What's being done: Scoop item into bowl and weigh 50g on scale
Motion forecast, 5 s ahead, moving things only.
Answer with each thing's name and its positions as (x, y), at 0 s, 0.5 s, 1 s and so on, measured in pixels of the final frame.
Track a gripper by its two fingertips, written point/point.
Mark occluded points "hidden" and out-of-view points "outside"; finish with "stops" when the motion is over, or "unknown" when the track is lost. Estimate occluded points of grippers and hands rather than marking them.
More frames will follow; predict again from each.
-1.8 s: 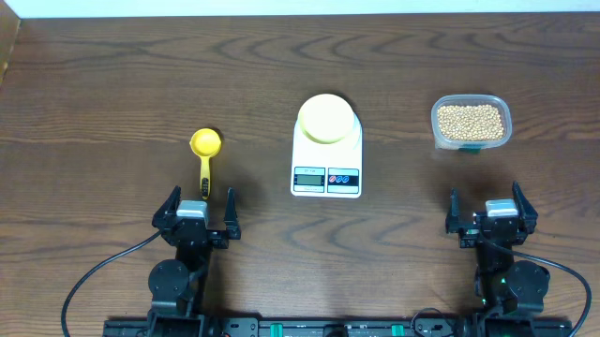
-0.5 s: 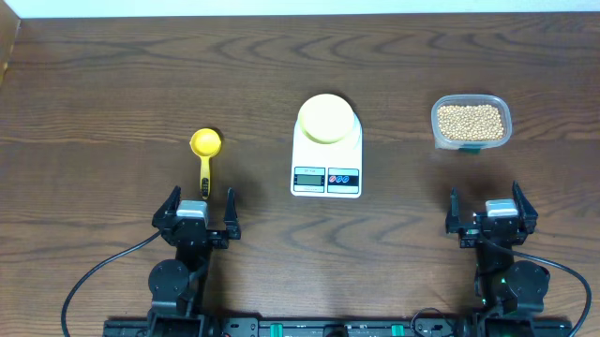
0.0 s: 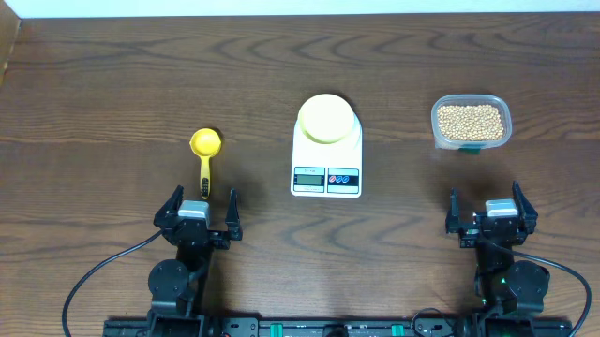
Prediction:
robot's left gripper: (184, 187)/(233, 192) (190, 187)/(238, 194) (187, 146)/(236, 154) (164, 115)/(209, 112) (153, 116)/(195, 112) (166, 129)/(202, 129) (177, 140)/(204, 139) (183, 138)/(201, 137) (190, 136)/(202, 136) (194, 135)/(201, 135) (196, 142)/(201, 142)

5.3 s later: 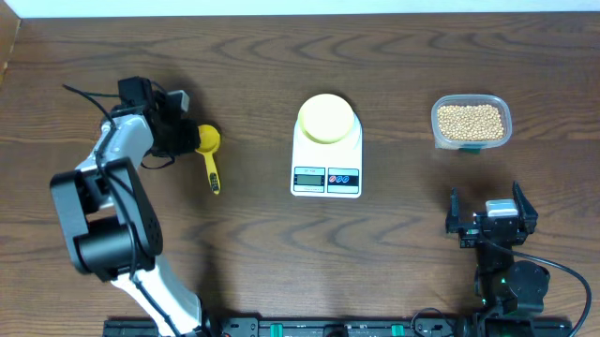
yellow measuring scoop: (208, 152) (202, 96) (224, 89) (246, 81) (253, 81) (267, 75) (276, 71) (305, 82) (308, 91) (308, 95) (308, 96)
robot's left gripper: (196, 139)/(197, 139) (186, 79)/(188, 78) (221, 69)/(222, 69) (227, 70)/(229, 69) (236, 79)/(237, 78) (249, 71)/(250, 70) (261, 74)/(262, 72) (293, 85)/(294, 84) (289, 98)/(290, 97) stops
robot's right gripper: (454, 190)/(510, 185) (454, 190)/(510, 185) (454, 190)/(510, 185) (454, 190)/(510, 185) (458, 190)/(515, 185) (428, 190)/(480, 171) (407, 147)/(441, 108) (361, 119)/(367, 86) (310, 110)/(319, 103) (311, 101)/(318, 99) (312, 103)/(318, 101)

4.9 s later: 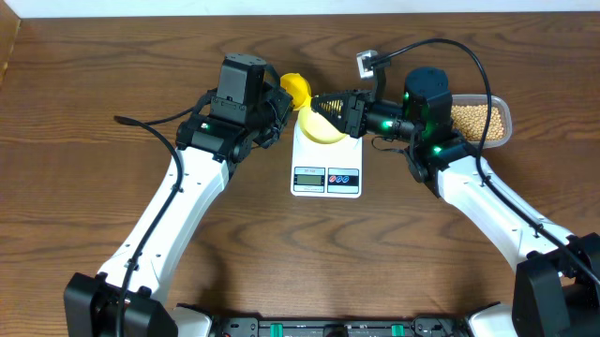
yellow measuring scoop: (308, 96) (308, 96) (308, 95) (308, 95) (312, 98) (346, 96) (382, 83) (398, 77) (400, 80) (402, 82) (403, 84)
robot's left gripper: (289, 103)/(290, 101) (289, 103)/(290, 101) (289, 101)/(290, 99) (289, 102)/(291, 97) (284, 107)/(301, 79) (275, 87)/(309, 70) (268, 98)/(311, 93) (325, 153)/(366, 171) (339, 176)/(375, 196) (344, 185)/(377, 207) (340, 177)/(374, 200)
robot's right gripper: (312, 102)/(318, 101) (313, 103)/(317, 101) (312, 103)/(317, 102) (314, 102)/(314, 102) (317, 105)/(317, 105) (355, 103)/(355, 103) (381, 86)/(381, 86) (403, 82)/(403, 82) stops

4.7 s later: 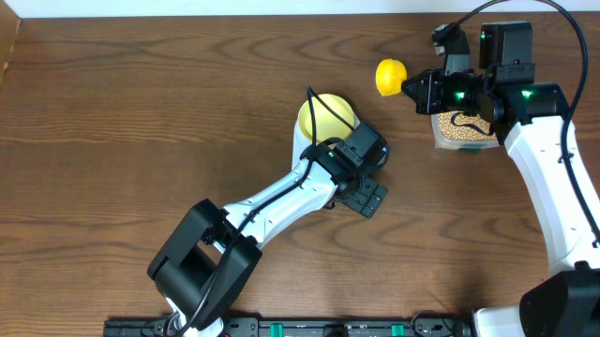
robot's left gripper: (341, 179)/(375, 203) (340, 178)/(373, 201) (334, 176)/(369, 197) (334, 176)/(368, 196) (335, 177)/(369, 198) (337, 178)/(371, 200) (337, 180)/(369, 200) (337, 179)/(369, 199) (335, 173)/(369, 192) (326, 160)/(364, 181) (309, 161)/(347, 181)

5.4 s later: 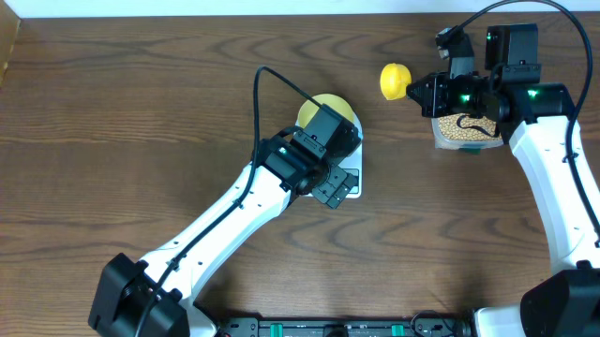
yellow measuring scoop: (408, 87) (408, 84) (408, 84) (408, 83) (408, 83) (408, 84) (408, 85) (408, 87) (416, 77) (424, 68) (432, 62)
robot's left gripper: (311, 157)/(343, 186) (258, 133)/(294, 163) (259, 148)/(274, 193) (243, 121)/(264, 164) stops
robot's right gripper: (408, 90)/(408, 90) (409, 87)/(409, 87) (409, 87)/(409, 87) (409, 86)/(409, 86) (409, 86)/(409, 86) (409, 86)/(409, 86) (409, 89)/(409, 89) (409, 90)/(409, 90) (416, 81)/(416, 81) (421, 71)/(421, 71) (429, 66)/(429, 66)

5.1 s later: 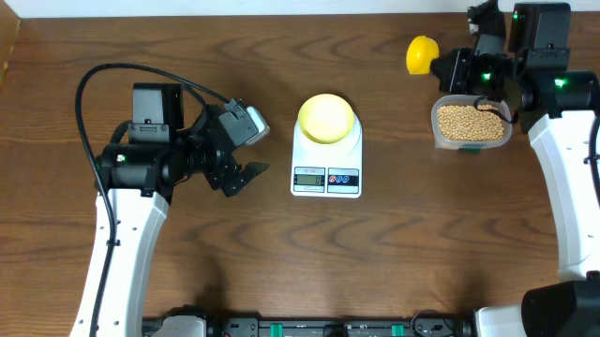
yellow measuring scoop: (433, 61) (477, 67) (509, 77) (497, 98) (503, 100) (503, 106) (497, 113) (486, 115) (478, 120) (490, 120) (498, 119)
robot's right gripper: (432, 65)/(432, 65) (452, 75)/(452, 75) (512, 80)/(512, 80) (498, 100)/(498, 100) (503, 105)/(503, 105) (505, 110)/(505, 110) (497, 117)/(497, 117) (482, 123)/(482, 123) (477, 126)/(477, 126) (501, 124)/(501, 124) (505, 122)/(505, 122)

